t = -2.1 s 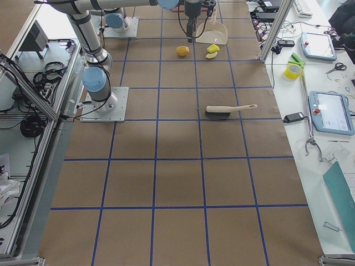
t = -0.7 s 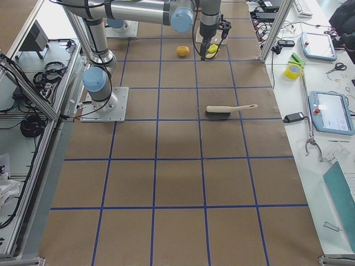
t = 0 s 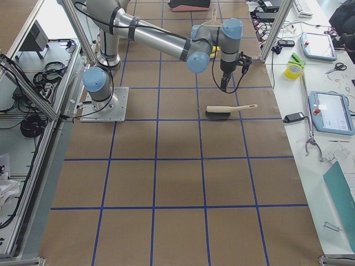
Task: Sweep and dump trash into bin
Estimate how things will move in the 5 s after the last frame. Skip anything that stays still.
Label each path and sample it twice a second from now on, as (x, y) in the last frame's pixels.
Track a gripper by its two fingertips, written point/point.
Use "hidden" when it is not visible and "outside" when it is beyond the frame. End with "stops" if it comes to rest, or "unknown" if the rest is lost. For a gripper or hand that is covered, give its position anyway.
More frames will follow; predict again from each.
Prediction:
cream hand brush with black bristles: (226, 110) (226, 110) (226, 110) (226, 110) (226, 110) (227, 108) (227, 101) (227, 87) (223, 73) (220, 64) (217, 58)
robot's left gripper: outside (203, 6)/(214, 7) (212, 13)/(223, 13) (212, 16)/(223, 16) (210, 17)/(221, 17) (213, 17)/(218, 17) (214, 13)/(218, 13) (213, 14)/(217, 14) (211, 17)/(215, 17) stops
robot's right gripper: (229, 80)/(224, 92) (243, 96)/(240, 108) (246, 100)/(244, 112) (245, 102)/(244, 114) (244, 105)/(243, 114) (244, 108)/(244, 111) (246, 102)/(246, 105) (246, 86)/(245, 90) (241, 73)/(240, 77) (236, 65)/(235, 68) (232, 61)/(231, 63)

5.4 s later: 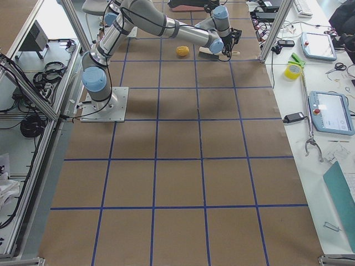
cream hand brush with black bristles: (215, 53) (213, 47) (210, 40) (211, 39) (215, 44) (225, 46) (229, 46) (230, 45) (228, 42) (223, 40) (216, 43)
robot's right gripper: (230, 54)/(229, 57) (227, 44)/(226, 47) (224, 37)/(222, 40) (223, 37)/(222, 40) (230, 41)/(229, 44) (239, 45)/(239, 48) (246, 44)/(245, 47) (246, 43)/(245, 46) (242, 41)/(241, 44) (237, 38)/(236, 41) (232, 42)/(231, 44)

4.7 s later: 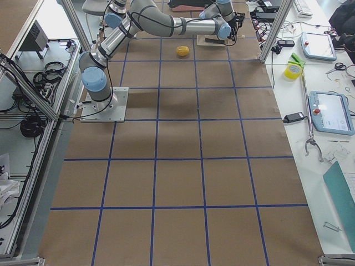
cream hand brush with black bristles: (221, 39) (211, 46) (199, 50) (184, 51) (179, 53) (179, 55) (184, 54) (189, 50) (192, 46) stops
beige dustpan: (211, 33) (210, 33) (206, 33) (199, 34) (193, 34) (188, 35) (187, 36) stops
orange potato-like lump: (183, 51) (183, 51) (183, 51) (183, 51) (183, 51) (183, 51) (184, 48) (185, 45) (187, 41) (185, 40) (181, 39)
robot's left gripper: (211, 16)/(215, 16) (211, 17)/(215, 17) (208, 17)/(212, 17) (198, 18)/(202, 18) (190, 17)/(194, 17) (186, 19)/(191, 19) stops
robot's right gripper: (235, 38)/(234, 41) (228, 46)/(227, 49) (214, 54)/(213, 56) (200, 55)/(199, 58) (193, 57)/(191, 60) (193, 60)/(191, 62) (200, 57)/(198, 60) (203, 53)/(202, 56) (207, 49)/(205, 51) (206, 44)/(204, 46) (204, 44)/(202, 46)

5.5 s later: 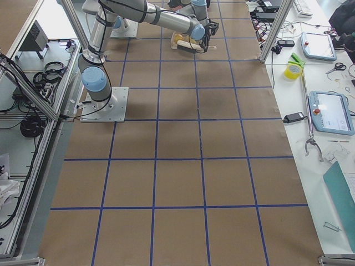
cream hand brush with black bristles: (192, 47) (192, 51) (190, 51) (189, 50) (188, 49) (188, 47) (187, 46) (187, 48) (187, 49) (188, 52) (193, 58)
orange potato-like lump: (178, 38) (173, 45) (174, 45) (177, 43) (178, 41) (179, 39) (179, 39) (179, 39) (178, 40) (179, 42) (176, 43)
robot's right gripper: (207, 49)/(205, 52) (207, 53)/(206, 55) (207, 54)/(206, 56) (204, 54)/(203, 56) (202, 53)/(201, 56) (201, 52)/(199, 54) (201, 49)/(199, 51) (200, 49)/(198, 51) (201, 52)/(200, 55) (202, 55)/(201, 57) (208, 60)/(207, 63)

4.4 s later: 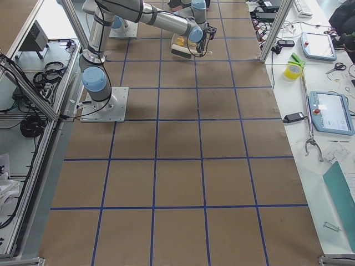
cream hand brush with black bristles: (187, 52) (192, 58) (201, 73) (209, 88) (218, 100) (224, 105) (224, 107) stops
beige dustpan: (186, 37) (185, 39) (186, 38) (190, 34) (198, 29) (207, 14) (206, 2) hidden hidden hidden hidden
orange potato-like lump: (180, 42) (177, 43) hidden hidden (189, 30) (196, 15) (196, 2) hidden hidden hidden hidden
yellow-green sponge: hidden hidden (194, 35) (198, 32) (206, 26) (214, 11) hidden hidden hidden hidden hidden
pale yellow peel piece: (191, 43) (190, 45) hidden hidden (203, 31) (210, 17) (209, 3) hidden hidden hidden hidden
robot's left gripper: (187, 23)/(191, 23) (186, 24)/(190, 24) (185, 25)/(189, 25) (188, 23)/(192, 23) (194, 17)/(199, 17) (200, 5)/(204, 4) outside outside outside outside outside
robot's right gripper: (202, 54)/(201, 57) (207, 59)/(206, 61) (218, 73)/(217, 76) (227, 89)/(227, 92) (236, 98)/(237, 101) (242, 103)/(242, 107) (242, 105)/(243, 108) (241, 105)/(242, 109) (240, 103)/(241, 110) (239, 94)/(241, 106) (227, 63)/(229, 75)

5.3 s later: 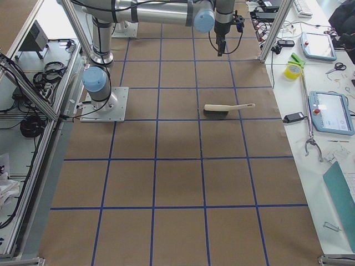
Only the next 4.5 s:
robot's right gripper: (217, 43)/(219, 55) (205, 28)/(206, 39) (198, 35)/(200, 46) stops

